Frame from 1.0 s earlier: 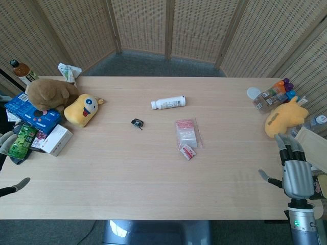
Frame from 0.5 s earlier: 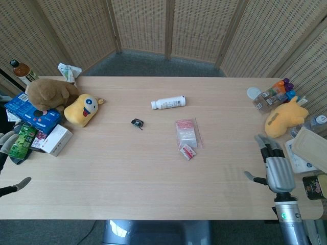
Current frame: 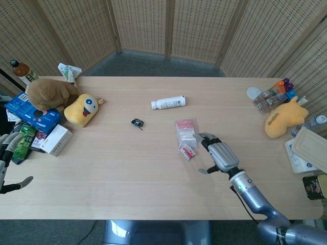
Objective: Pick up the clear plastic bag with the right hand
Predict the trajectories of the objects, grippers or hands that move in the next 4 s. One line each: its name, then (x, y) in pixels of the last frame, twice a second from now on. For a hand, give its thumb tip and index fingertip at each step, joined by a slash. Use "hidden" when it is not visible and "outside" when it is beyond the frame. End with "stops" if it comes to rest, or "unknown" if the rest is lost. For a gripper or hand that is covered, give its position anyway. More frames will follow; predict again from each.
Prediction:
clear plastic bag: (188, 134) (188, 134) (188, 134) (188, 134) (188, 134) (187, 136) (185, 140) (182, 136) (178, 132)
small red and white packet: (188, 152) (188, 152) (188, 152) (188, 152) (188, 152) (187, 154) (185, 158) stops
right robot hand: (199, 170)/(194, 135) (191, 163)/(180, 133) (183, 162)/(172, 133) (181, 147)/(175, 118) (181, 145)/(179, 115) (181, 145)/(179, 121) (180, 142)/(180, 127) (177, 136)/(177, 124) (173, 133)/(172, 119)

